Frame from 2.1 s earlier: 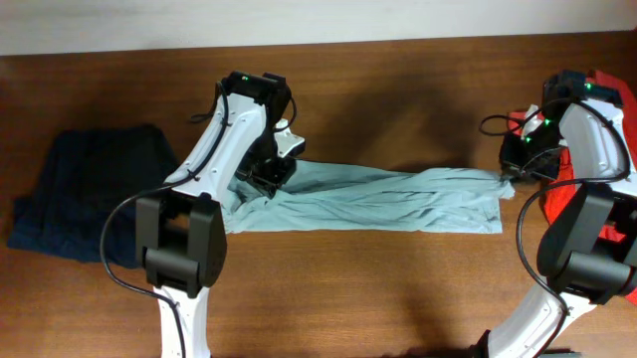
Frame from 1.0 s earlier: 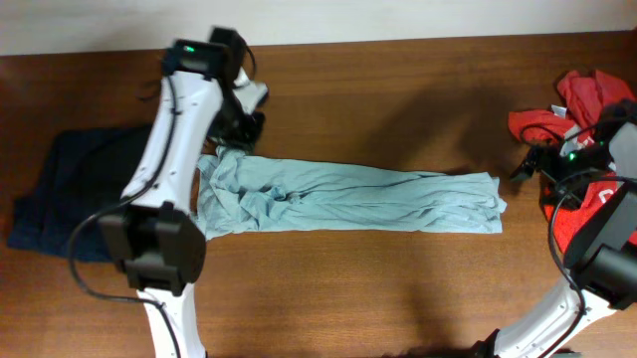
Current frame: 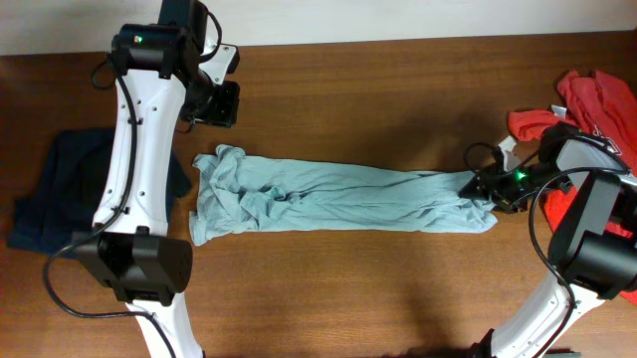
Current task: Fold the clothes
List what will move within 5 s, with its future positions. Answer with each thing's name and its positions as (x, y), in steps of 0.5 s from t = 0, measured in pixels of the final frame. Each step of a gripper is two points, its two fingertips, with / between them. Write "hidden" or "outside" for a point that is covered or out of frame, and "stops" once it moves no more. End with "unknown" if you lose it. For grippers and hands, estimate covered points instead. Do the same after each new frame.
light blue shirt: (340, 199) (375, 194) (385, 189) (355, 193) (353, 194) (352, 194) (355, 194) (388, 188) (383, 190) (368, 195) (369, 194)
robot's left gripper: (216, 117)/(234, 119) (204, 117)/(226, 121) (157, 96)/(187, 97) (148, 89)/(181, 91) (155, 89)/(192, 91) (163, 85)/(213, 88) (159, 83)/(217, 87) (159, 84)/(217, 87) (159, 84)/(217, 87) (159, 82)/(217, 86) (222, 95)/(254, 99)
robot's right gripper: (462, 196)/(475, 203) (530, 165)/(531, 166) (436, 137)/(437, 137) (316, 186)/(330, 183) (358, 156)/(396, 157) (411, 178)/(446, 189) (426, 191)/(427, 191) (426, 161)/(427, 161) (357, 201)/(369, 196) (334, 223)/(351, 213) (395, 167)/(409, 167)

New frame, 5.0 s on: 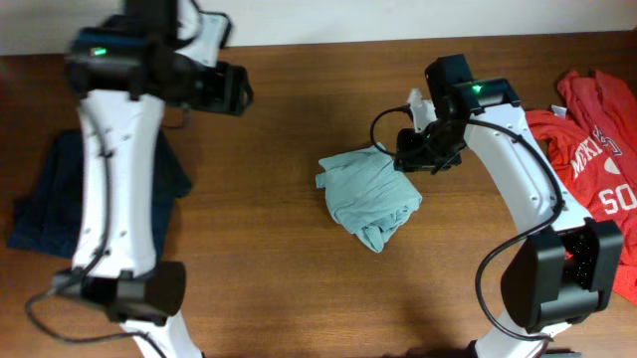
robot's left gripper: (222, 95)/(254, 99) (304, 148)/(304, 148) (310, 180)/(310, 180) (291, 161)/(294, 161) (335, 166)/(337, 168) (347, 171)/(350, 173) (333, 187)/(335, 188) (307, 181)/(313, 181) (273, 169)/(282, 170) (236, 196)/(261, 196) (296, 204)/(327, 192)
robot's right gripper: (395, 167)/(409, 167) (373, 196)/(378, 196) (395, 222)/(399, 223) (389, 193)/(400, 193) (373, 195)/(382, 198) (374, 206)/(383, 209) (388, 222)/(397, 225) (389, 196)/(414, 201) stops

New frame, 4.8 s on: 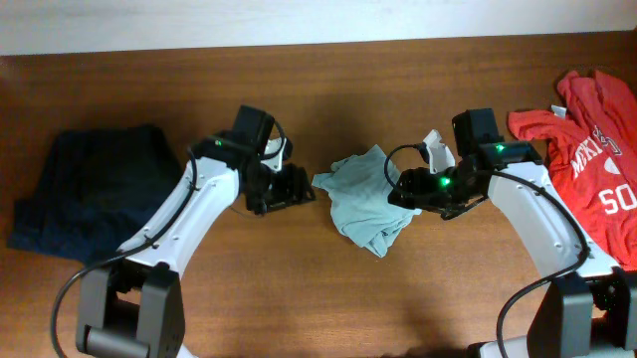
light blue shirt: (369, 198) (369, 196) (368, 195) (367, 193) (245, 172) (122, 151) (111, 163) (112, 177) (113, 181) (115, 183) (117, 185)
robot's left gripper: (285, 203)/(313, 196) (329, 214)/(362, 200) (353, 213)/(375, 198) (351, 199)/(353, 198) (194, 129)/(197, 127) (106, 138)/(108, 135) (110, 162)/(113, 159) (99, 201)/(110, 185) (66, 180)/(66, 179) (150, 162)/(150, 162) (106, 137)/(121, 128)
robot's right gripper: (390, 199)/(416, 204) (416, 183)/(444, 195) (422, 181)/(450, 195) (422, 183)/(450, 197) stops

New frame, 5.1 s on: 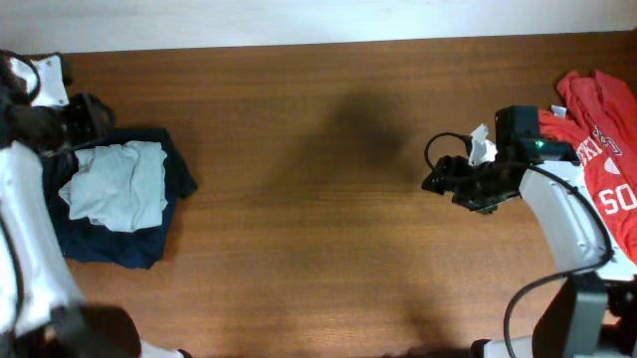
robot's left gripper: (95, 125)/(115, 118) (155, 145)/(210, 167) (147, 147)/(207, 166) (147, 147)/(207, 166) (147, 147)/(207, 166) (147, 147)/(207, 166) (147, 147)/(207, 166) (147, 147)/(207, 166) (149, 140)/(213, 165) (187, 214)/(239, 230) (191, 231)/(243, 246)
robot's right gripper: (424, 185)/(453, 198) (491, 159)/(546, 162) (495, 205)/(562, 201) (494, 208)/(563, 201) (453, 238)/(509, 224) (435, 251)/(483, 239) stops

